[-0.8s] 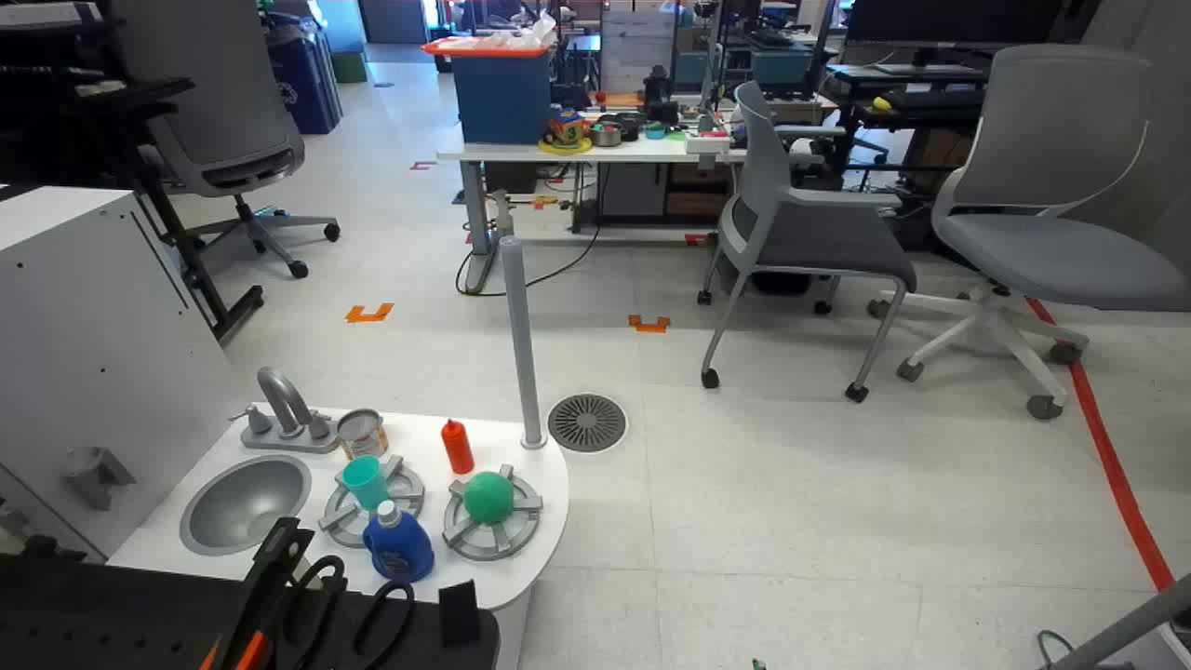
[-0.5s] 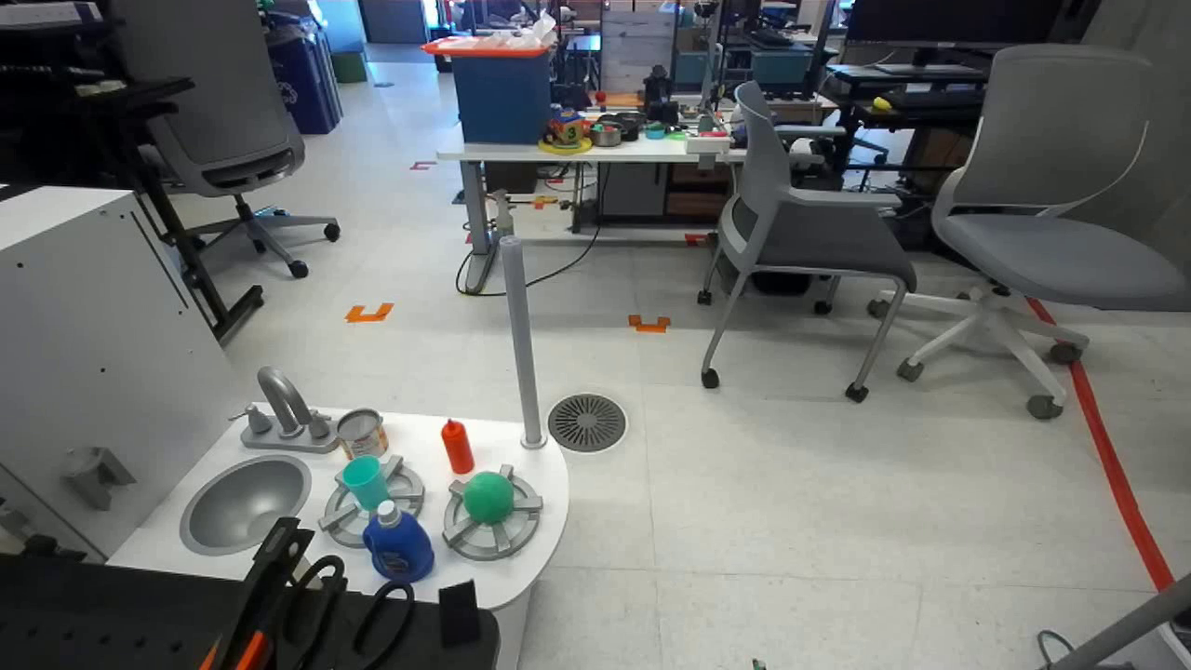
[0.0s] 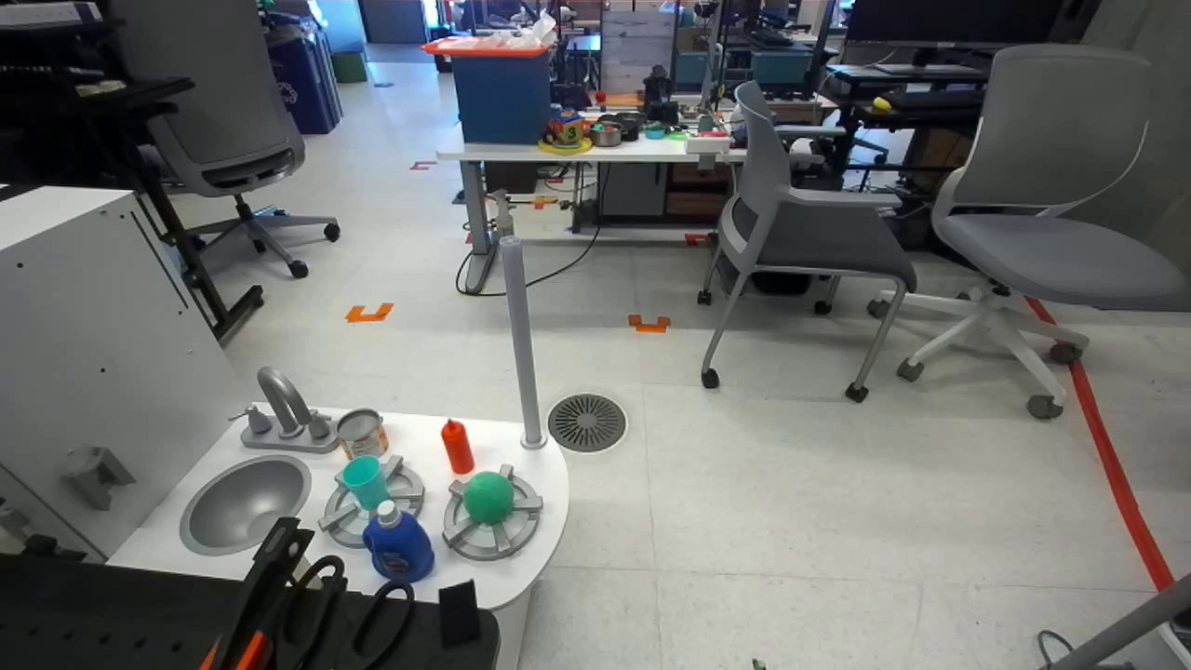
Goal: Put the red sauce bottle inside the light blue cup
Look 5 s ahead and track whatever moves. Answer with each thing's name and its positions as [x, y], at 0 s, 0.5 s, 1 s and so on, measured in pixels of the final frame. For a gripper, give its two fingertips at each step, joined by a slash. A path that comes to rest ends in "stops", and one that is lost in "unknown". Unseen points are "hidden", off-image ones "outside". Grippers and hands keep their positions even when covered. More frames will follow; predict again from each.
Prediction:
red sauce bottle: [458, 447] [458, 447] [458, 447] [458, 447] [458, 447] [458, 447] [458, 447] [458, 447] [455, 445] [426, 424] [397, 424]
gripper: outside outside [285, 143]/[190, 141] [386, 252]/[317, 243] [437, 359]/[381, 349] [455, 431]/[404, 420] [474, 440]/[428, 429] [472, 441]/[437, 431] [462, 443]/[445, 439] [434, 418]/[417, 414] [392, 410]/[374, 406]

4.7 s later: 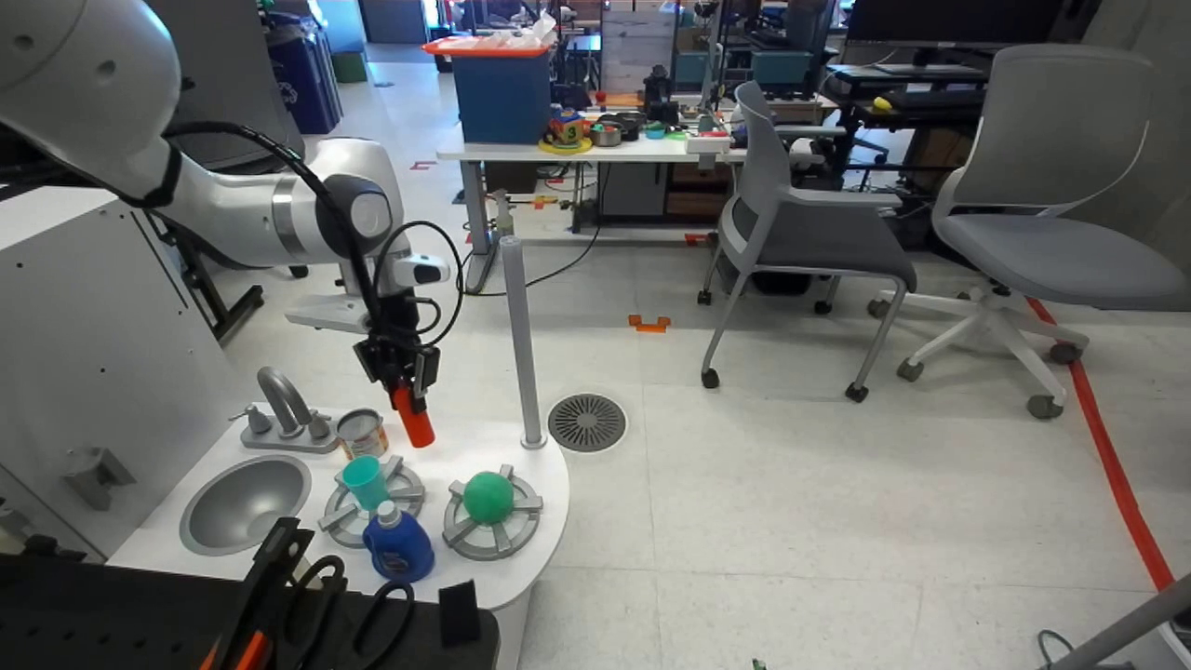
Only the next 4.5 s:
red sauce bottle: [413, 415] [388, 429] [364, 443] [341, 456] [341, 450] [352, 438] [352, 452] [354, 466] [359, 476] [363, 482]
gripper: [421, 413]/[403, 409] [375, 413]/[356, 410] [337, 447]/[316, 444] [349, 449]/[328, 448] [348, 443]/[326, 443] [358, 433]/[336, 433] [358, 449]/[335, 450] [367, 464]/[344, 465] [376, 467]/[334, 470] [376, 477]/[318, 481]

